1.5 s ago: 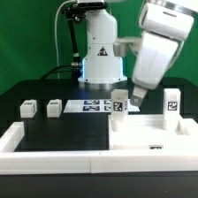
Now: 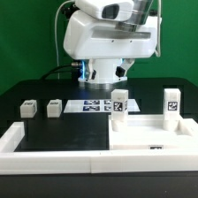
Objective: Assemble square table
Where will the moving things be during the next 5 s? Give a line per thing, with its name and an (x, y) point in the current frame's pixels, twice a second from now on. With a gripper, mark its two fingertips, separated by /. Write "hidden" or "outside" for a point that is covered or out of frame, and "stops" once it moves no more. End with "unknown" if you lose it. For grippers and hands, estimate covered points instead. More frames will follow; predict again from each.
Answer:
gripper: (94, 79)/(118, 76) (82, 77)/(109, 75) (50, 79)/(79, 77) (36, 85)/(65, 83) (34, 86)/(63, 85) (37, 88)/(65, 86) (40, 90)/(67, 89) (38, 94)/(64, 93) (40, 98)/(65, 97) (41, 99)/(66, 98) (43, 106)/(67, 104)

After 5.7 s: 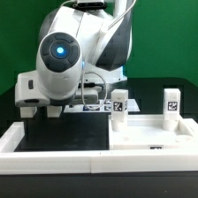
white table leg: (55, 108) (57, 108) (57, 101) (59, 77) (59, 82) (60, 78) (60, 78) (60, 78) (81, 79) (102, 78) (106, 78)
gripper: (44, 107)/(68, 105) (50, 106)/(61, 106) (50, 106)/(61, 105) (52, 77)/(63, 76) (51, 81)/(63, 80) (52, 75)/(65, 74) (57, 78)/(71, 77) (57, 75)/(72, 75) (65, 76)/(80, 76) (98, 73)/(114, 72) (98, 74)/(114, 73)

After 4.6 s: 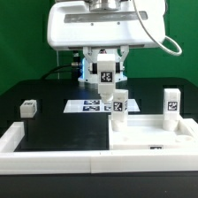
white table leg: (106, 77) (113, 79) (139, 86) (147, 89) (170, 94) (174, 99) (182, 109) (185, 117) (185, 119) stops
gripper: (97, 73)/(114, 73) (102, 75)/(119, 75) (129, 81)/(146, 80) (135, 84)/(152, 84) (160, 89)/(177, 88) (163, 92)/(179, 91) (173, 104)/(189, 103) (175, 112)/(191, 111) (176, 114)/(192, 114) (171, 115)/(196, 114) (165, 115)/outside

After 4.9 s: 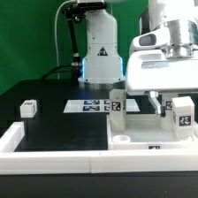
white table leg: (183, 120) (183, 120) (183, 120) (183, 120) (183, 120) (184, 120) (185, 120) (186, 120) stops
white square tabletop: (151, 133) (151, 133) (151, 133) (151, 133) (151, 133) (151, 133) (152, 133) (153, 134) (153, 135) stops
gripper: (166, 115)/outside (157, 100)/(193, 98) (160, 97)/(195, 94) (155, 103)/(192, 98) (162, 109)/outside (174, 108)/(193, 106) (175, 108)/(192, 107) (177, 106)/(193, 107) (179, 105)/(191, 108) (181, 105)/(190, 109) (175, 105)/outside

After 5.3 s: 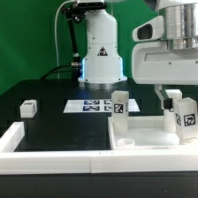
white table leg: (187, 121) (187, 121) (187, 121) (187, 121) (187, 122) (189, 123) (190, 123) stops
gripper: (172, 108)/outside (166, 110)/outside (168, 112)/outside (178, 111)/(195, 110) (178, 111)/(196, 111) (180, 111)/(195, 113) (183, 110)/(193, 114) (180, 109)/outside (181, 111)/outside (179, 113)/outside (174, 114)/outside

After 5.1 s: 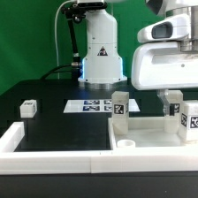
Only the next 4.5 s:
gripper: (173, 114)/outside (183, 114)/outside (183, 114)/outside (180, 114)/(196, 116) (181, 113)/(192, 116) (177, 112)/outside (178, 114)/outside (178, 113)/outside (176, 115)/outside (185, 115)/outside

